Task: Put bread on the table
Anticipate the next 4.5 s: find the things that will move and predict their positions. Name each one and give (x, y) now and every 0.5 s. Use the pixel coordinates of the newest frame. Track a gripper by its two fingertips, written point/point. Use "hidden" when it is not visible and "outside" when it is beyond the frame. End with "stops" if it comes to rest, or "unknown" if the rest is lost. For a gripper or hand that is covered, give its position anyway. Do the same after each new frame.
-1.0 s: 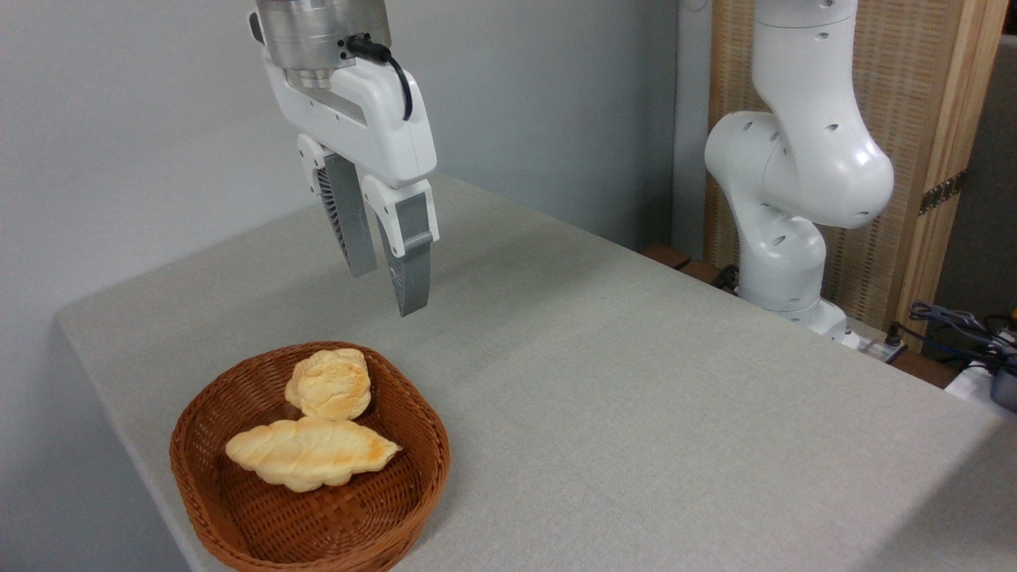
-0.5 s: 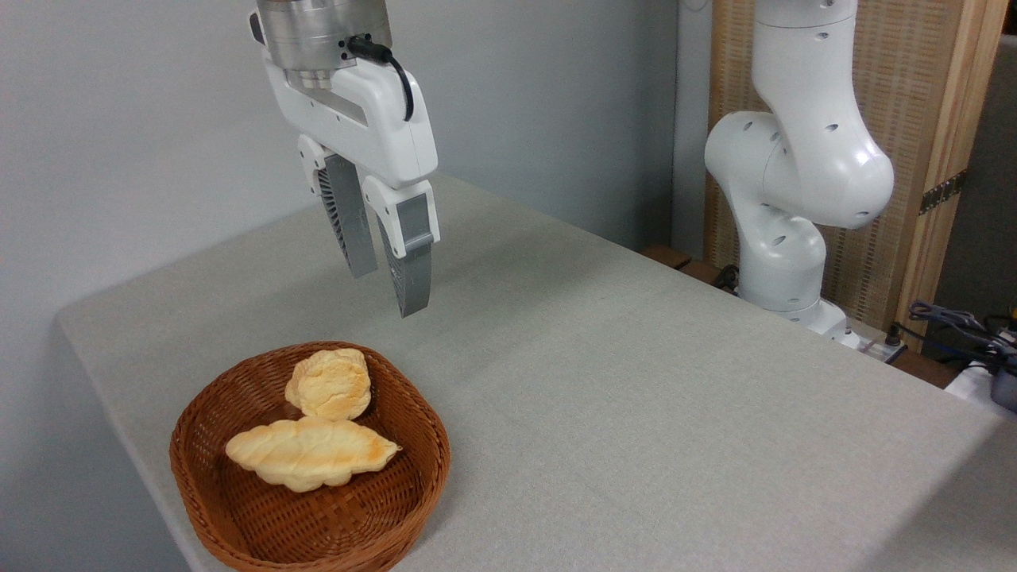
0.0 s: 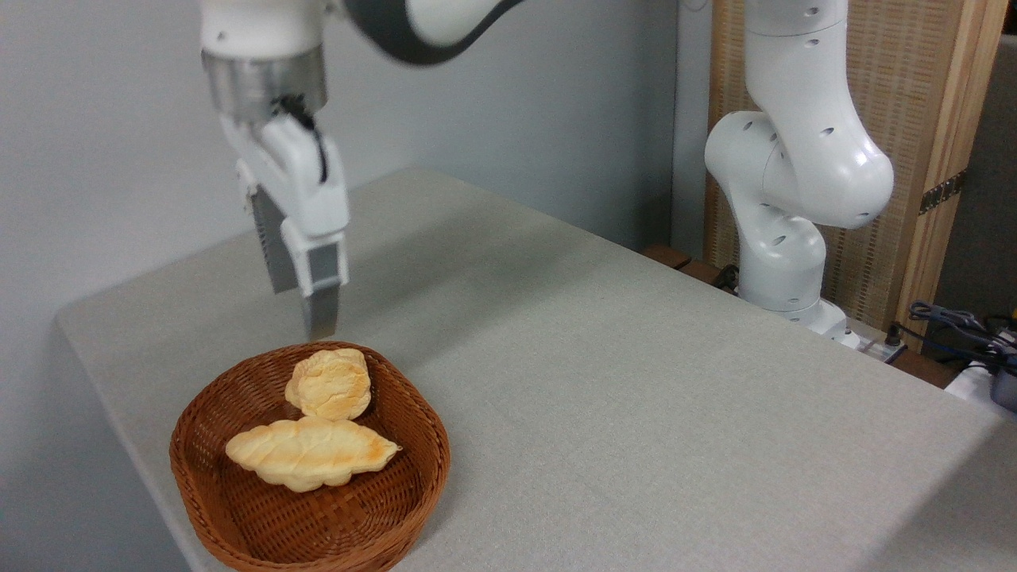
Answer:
round bread roll: (329, 384) (329, 384) (330, 385) (330, 386) (329, 386) (331, 332) (434, 326) (443, 327) (445, 350) (480, 383)
robot gripper: (321, 334)/(284, 289) (319, 372)/(292, 326) (327, 378)/(306, 341) (335, 384)/(320, 356) (338, 384)/(327, 362) (345, 326)/(323, 310) (440, 323)/(421, 308) (450, 327)/(427, 311) (485, 348)/(442, 323) (502, 396)/(453, 350)

